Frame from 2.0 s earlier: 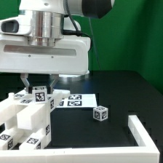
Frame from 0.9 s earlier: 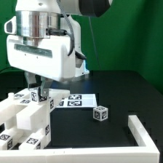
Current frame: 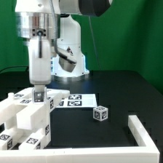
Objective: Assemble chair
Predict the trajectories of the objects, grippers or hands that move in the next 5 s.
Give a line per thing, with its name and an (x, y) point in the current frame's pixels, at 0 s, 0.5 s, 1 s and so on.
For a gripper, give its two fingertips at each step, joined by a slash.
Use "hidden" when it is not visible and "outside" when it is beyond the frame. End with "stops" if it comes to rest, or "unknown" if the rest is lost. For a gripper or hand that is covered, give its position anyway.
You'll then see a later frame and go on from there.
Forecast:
robot gripper: (39, 91)/(39, 99) (35, 88)/(48, 100) (25, 90)/(56, 97) (25, 91)/(54, 95) (26, 91)/(50, 95) (28, 91)/(46, 96) (30, 90)/(41, 96) (36, 90)/(37, 96) (36, 89)/(37, 97) (31, 88)/(42, 99) (23, 90)/(50, 97)

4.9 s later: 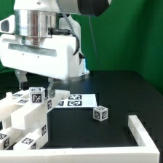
white tagged cube nut: (36, 96) (36, 96) (36, 96) (36, 96) (35, 96) (33, 95) (31, 95) (30, 96) stops
white chair assembly: (26, 118) (26, 118) (26, 118) (26, 118) (25, 118) (24, 118) (22, 118) stops
robot gripper: (24, 89)/(50, 98) (20, 92)/(53, 97) (18, 90)/(55, 92) (17, 91)/(55, 89) (18, 93)/(51, 90) (20, 93)/(45, 91) (20, 93)/(41, 92) (21, 90)/(37, 95) (25, 89)/(32, 97) (20, 88)/(38, 99) (16, 91)/(45, 99)

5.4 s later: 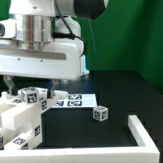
white chair assembly: (21, 118) (21, 118) (21, 118) (21, 118) (22, 118) (24, 118) (25, 118) stops
robot gripper: (14, 95)/(50, 99) (12, 97)/(48, 96) (21, 97)/(40, 96) (19, 96)/(39, 97) (21, 94)/(37, 99) (23, 93)/(33, 100) (34, 84)/(46, 89) (46, 72)/(62, 76) (52, 68)/(70, 71) (70, 73)/(91, 78) (88, 82)/(109, 89)

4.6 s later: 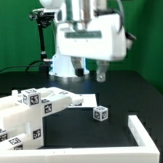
white tagged cube nut: (100, 113) (100, 113) (100, 113) (100, 113) (100, 113) (100, 113) (100, 113) (100, 109) (88, 82) (70, 74) (51, 67)
robot gripper: (79, 76)/(101, 82) (91, 83)/(111, 90) (95, 89)/(115, 97) (95, 94)/(116, 101) (94, 100)/(114, 109) (91, 107)/(110, 118) (93, 110)/(109, 119) (95, 109)/(106, 115) (81, 82)/(95, 86) (63, 75)/(78, 77) (44, 69)/(60, 71)

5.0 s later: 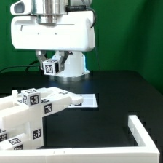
white tagged cube nut: (51, 67) (21, 67) (11, 69) (7, 70) (9, 69) (15, 69) (19, 67) (17, 74) (14, 78) (12, 79) (11, 81)
robot gripper: (44, 69)/(60, 71) (12, 68)/(30, 70) (3, 70)/(21, 73) (0, 71)/(16, 74) (1, 72)/(19, 74) (5, 72)/(25, 73) (9, 71)/(29, 70) (7, 77)/(26, 76) (4, 80)/(23, 81) (3, 82)/(22, 83) (2, 83)/(20, 84)

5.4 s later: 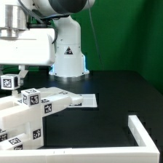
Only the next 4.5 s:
white tagged cube nut: (31, 97) (31, 97) (31, 97) (31, 97) (31, 97) (31, 97) (31, 96) (31, 96) (31, 96) (30, 94)
white tagged cube nut: (10, 82) (11, 83) (11, 84) (11, 84) (12, 85) (12, 86) (11, 87) (9, 88) (8, 88) (3, 87)
white chair assembly: (25, 118) (25, 118) (25, 118) (25, 118) (25, 118) (25, 118) (25, 117) (24, 117) (23, 117) (21, 115)
robot gripper: (1, 84)/(19, 86) (2, 85)/(20, 87) (2, 85)/(21, 87) (2, 86)/(20, 88) (3, 87)/(21, 89) (3, 88)/(22, 90) (2, 88)/(20, 92) (1, 89)/(18, 92) (1, 89)/(17, 92) (0, 88)/(9, 91)

